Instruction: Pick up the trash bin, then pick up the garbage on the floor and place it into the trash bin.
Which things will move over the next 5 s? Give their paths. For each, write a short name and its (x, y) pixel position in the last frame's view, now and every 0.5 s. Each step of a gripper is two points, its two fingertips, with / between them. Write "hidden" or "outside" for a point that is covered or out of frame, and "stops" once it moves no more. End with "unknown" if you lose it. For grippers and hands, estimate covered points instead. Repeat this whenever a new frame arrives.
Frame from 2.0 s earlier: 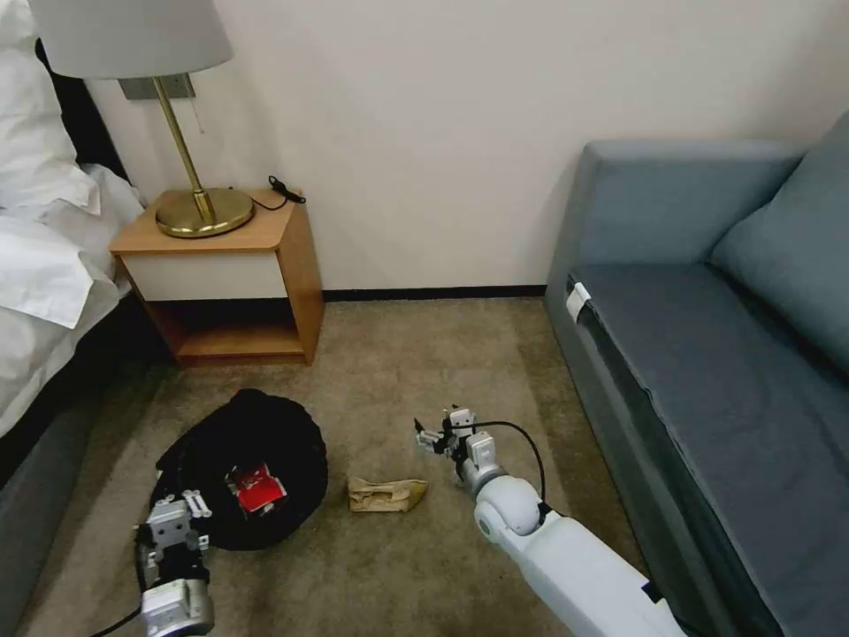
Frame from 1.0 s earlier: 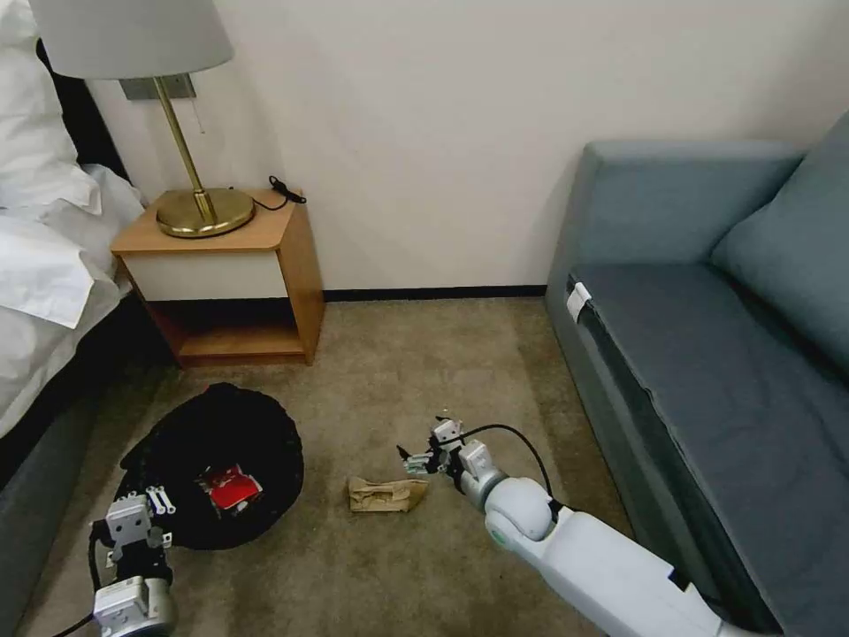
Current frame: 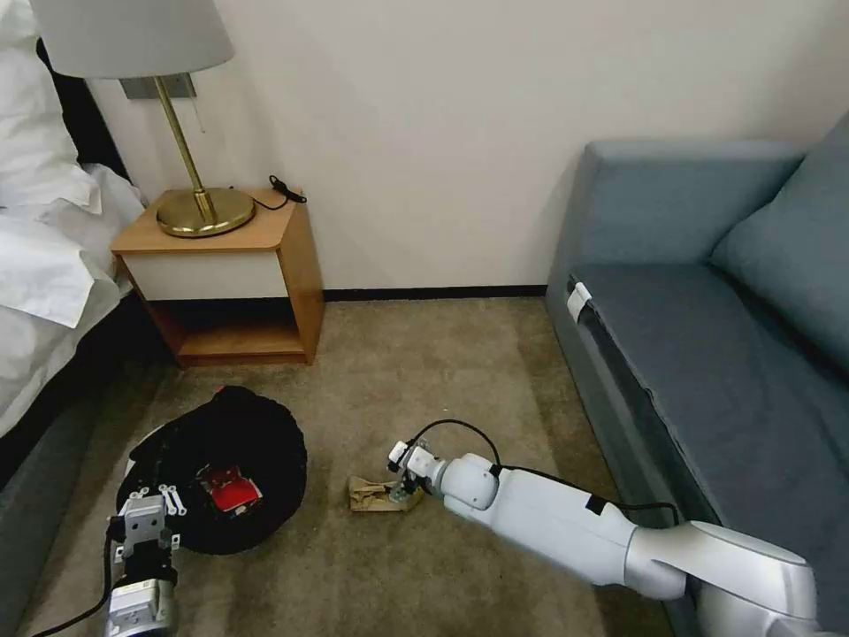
trash bin with black liner: (215, 470) (220, 468) (223, 470) (214, 469) (219, 465) (244, 457) (269, 449) (270, 452) (255, 463) (240, 474) (253, 472)
crumpled brown paper bag: (386, 495) (386, 494) (384, 488) (387, 468) (375, 451) (340, 441) (306, 431) (280, 444) (261, 473) (241, 502) (253, 502)
red wrapper: (232, 491) (236, 488) (240, 489) (232, 488) (236, 485) (260, 478) (284, 472) (285, 474) (272, 482) (259, 490) (272, 488)
robot's left gripper: (155, 458)/(158, 458) (161, 456)/(164, 455) (163, 459)/(166, 458) (158, 459)/(161, 459) (146, 463)/(149, 463) (208, 441)/(211, 440) (214, 437)/(217, 437) (204, 445)/(207, 445) (168, 462)/(170, 461) (174, 471)/(177, 470) (189, 469)/(192, 468)
robot's right gripper: (405, 446)/(384, 488) (412, 471)/(397, 512) (404, 486)/(397, 504) (401, 494)/(400, 495) (388, 429)/(388, 429) (300, 433)/(300, 434) (323, 432)/(310, 446) (328, 434)/(296, 472) (406, 424)/(376, 468) (476, 447)/(453, 487) (493, 455)/(472, 495)

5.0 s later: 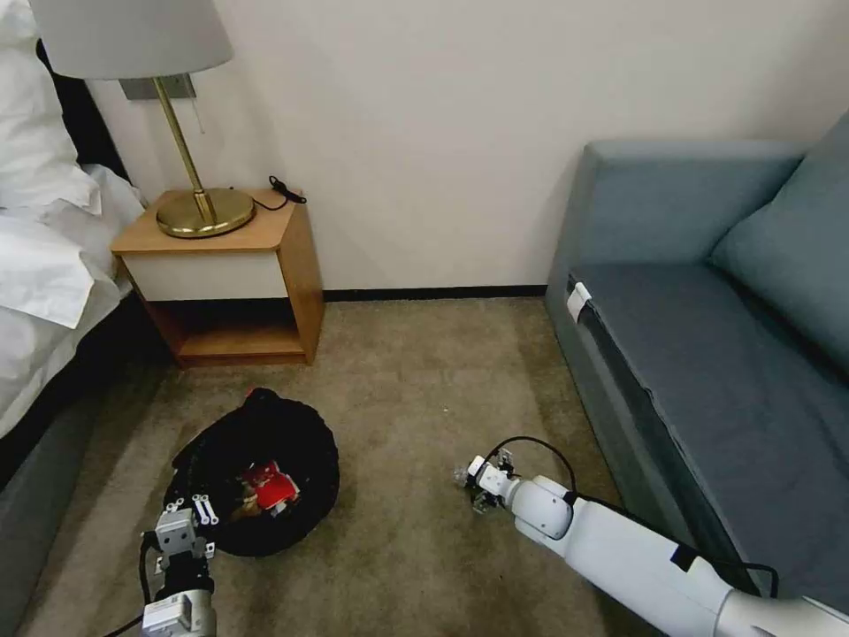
trash bin with black liner: (253, 472) (253, 470) (248, 468) (248, 471) (277, 466) (265, 461) (243, 455) (220, 449) (230, 442) (241, 435) (241, 435)
crumpled brown paper bag: (253, 502) (251, 498) (247, 495) (248, 499) (272, 494) (265, 491) (256, 486) (247, 480) (249, 464) (252, 447) (250, 446)
plastic bottle with green label: (488, 480) (488, 483) (483, 487) (394, 433) (297, 449) (296, 451) (280, 451) (263, 451) (268, 444) (272, 437) (272, 437)
red wrapper: (272, 488) (271, 483) (265, 480) (268, 484) (292, 482) (284, 479) (276, 467) (268, 455) hidden hidden hidden
robot's left gripper: (189, 469)/(192, 468) (188, 465)/(191, 465) (181, 464)/(184, 463) (180, 468)/(183, 468) (210, 463)/(213, 462) (201, 461)/(203, 460) (177, 472)/(180, 471) (155, 481)/(157, 479) (180, 488)/(182, 484) (122, 479)/(159, 450) (102, 441)/(192, 422)
robot's right gripper: (493, 455)/(472, 495) (486, 470)/(472, 503) (477, 477)/(470, 489) (390, 420)/(379, 430) (294, 442)/(280, 454) (310, 432)/(278, 461) (328, 388)/(278, 424) (387, 361)/(341, 393) (393, 368)/(347, 400) (406, 385)/(360, 416) (461, 381)/(410, 398)

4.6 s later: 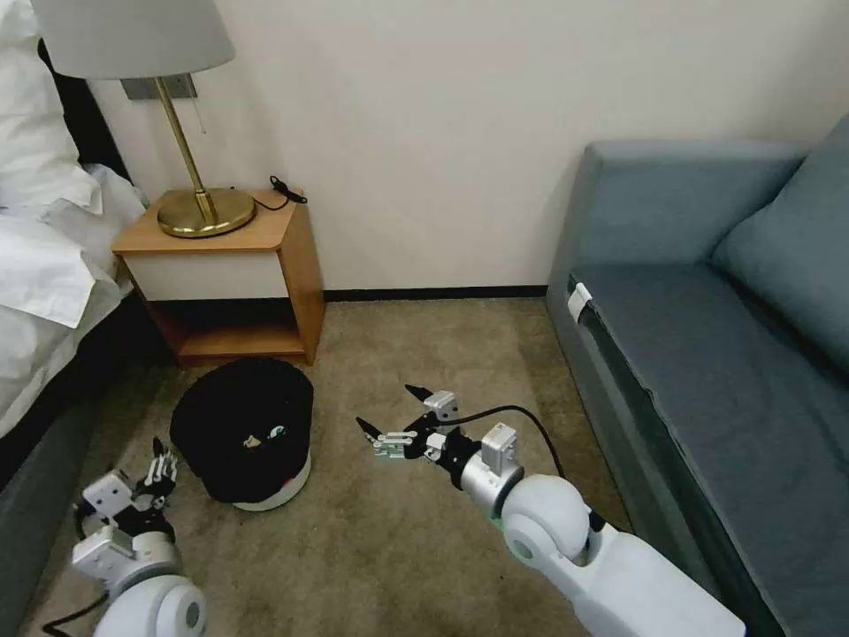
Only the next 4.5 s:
robot's left gripper: (113, 471)/(159, 440) (115, 440)/(205, 423) (167, 441)/(248, 430) stops
robot's right gripper: (410, 387)/(362, 417) (477, 384)/(424, 398) (551, 410)/(496, 406) stops

